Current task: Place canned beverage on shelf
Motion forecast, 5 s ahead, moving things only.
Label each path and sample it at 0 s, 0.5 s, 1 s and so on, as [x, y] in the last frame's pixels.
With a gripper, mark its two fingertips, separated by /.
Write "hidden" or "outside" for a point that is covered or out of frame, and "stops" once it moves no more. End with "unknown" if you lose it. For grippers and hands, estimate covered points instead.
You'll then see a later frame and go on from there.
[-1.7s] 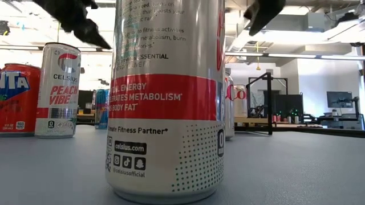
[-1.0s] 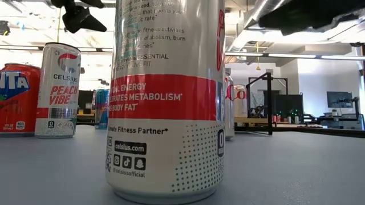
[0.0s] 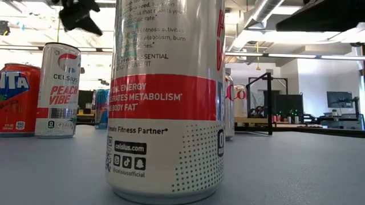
white Celsius Peach Vibe can: [58, 91] [58, 91] [58, 91] [58, 91] [58, 91] [58, 91] [64, 88] [80, 80] hidden hidden hidden
robot's left gripper: [103, 33]/[100, 11] [122, 27]/[122, 13] [95, 39]/[96, 24] [80, 44]/[79, 34] [74, 46]/[69, 35] [72, 60]/[65, 55] [73, 69]/[69, 65] [91, 60]/[87, 56] [142, 42]/[143, 36] [153, 40]/[158, 35] [166, 57]/[171, 54]
robot's right gripper: [278, 28]/[278, 28] [291, 12]/[291, 12] [279, 35]/[279, 35] [286, 42]/[286, 42] [288, 48]/[288, 48] [291, 49]/[291, 49] [291, 51]/[291, 51] [288, 54]/[288, 54] [281, 60]/[281, 60] [274, 66]/[274, 66] [272, 68]/[272, 68]

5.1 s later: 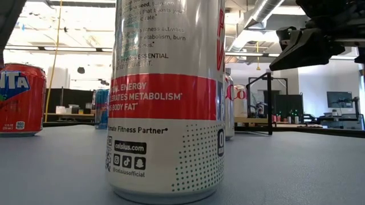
robot's left gripper: [165, 60]/[170, 57] [161, 76]/[166, 75] [159, 80]/[166, 79] [159, 82]/[167, 81] [160, 70]/[168, 68] [174, 50]/[183, 47] [183, 60]/[183, 60] [175, 75]/[175, 75] [171, 74]/[171, 74] [164, 77]/[164, 77] [156, 77]/[156, 77]

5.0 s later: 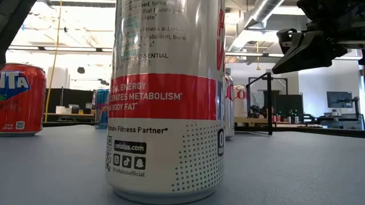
robot's left gripper: [156, 77]/[156, 77] [150, 76]/[150, 76] [144, 76]/[144, 76] [142, 77]/[142, 77] [143, 79]/[143, 79] [142, 77]/[142, 77] [151, 66]/[151, 66] [177, 64]/[177, 64] [176, 65]/[176, 65] [173, 74]/[173, 74] [168, 75]/[168, 75]

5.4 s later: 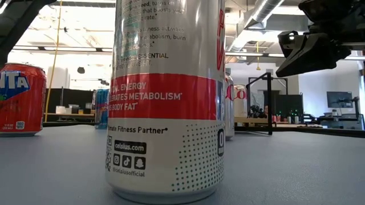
slim blue can: [103, 109] [103, 109] [103, 109] [103, 109] [103, 109] [103, 109] [103, 109] [104, 109] [104, 109] [99, 90] hidden
robot's left gripper: [166, 75]/[166, 75] [168, 71]/[168, 71] [153, 44]/[153, 44] [106, 50]/[106, 50] [112, 75]/[114, 75] [103, 80]/[116, 82] [99, 86]/[115, 91] [98, 96]/[114, 101] [100, 97]/[110, 100] [97, 78]/[107, 80] [123, 22]/[133, 18]

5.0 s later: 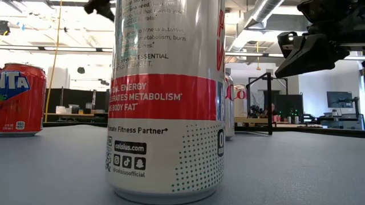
robot's left gripper: [121, 25]/[131, 22] [169, 29]/[177, 21] [180, 60]/[189, 57] [174, 71]/[183, 70] [176, 83]/[185, 84] [177, 85]/[188, 85] [185, 69]/[196, 68] [179, 43]/[190, 45] [152, 25]/[162, 32] [110, 23]/[120, 33] [129, 36]/[131, 30]
robot's right gripper: [278, 75]/[278, 75] [278, 75]/[278, 75] [278, 76]/[278, 76] [278, 76]/[278, 76] [278, 76]/[278, 76] [278, 76]/[278, 76] [278, 76]/[278, 76] [269, 61]/[269, 61] [228, 51]/[228, 51] [205, 54]/[205, 54] [194, 68]/[194, 68]

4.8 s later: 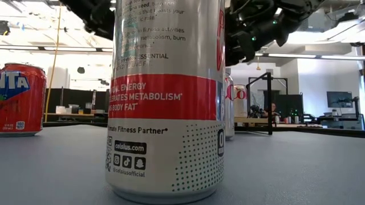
robot's left gripper: [122, 42]/[128, 40] [127, 41]/[124, 36] [126, 47]/[123, 45] [125, 48]/[123, 46] [126, 48]/[123, 46] [126, 48]/[123, 45] [126, 48]/[123, 45] [126, 48]/[123, 45] [125, 49]/[123, 46] [125, 52]/[121, 49] [124, 52]/[121, 50]
robot's right gripper: [196, 68]/[196, 68] [191, 66]/[191, 66] [178, 73]/[178, 73] [178, 83]/[178, 83] [178, 82]/[178, 82] [179, 84]/[179, 84] [180, 84]/[180, 84] [181, 82]/[181, 82] [179, 89]/[179, 89] [180, 92]/[180, 92] [182, 92]/[182, 92]

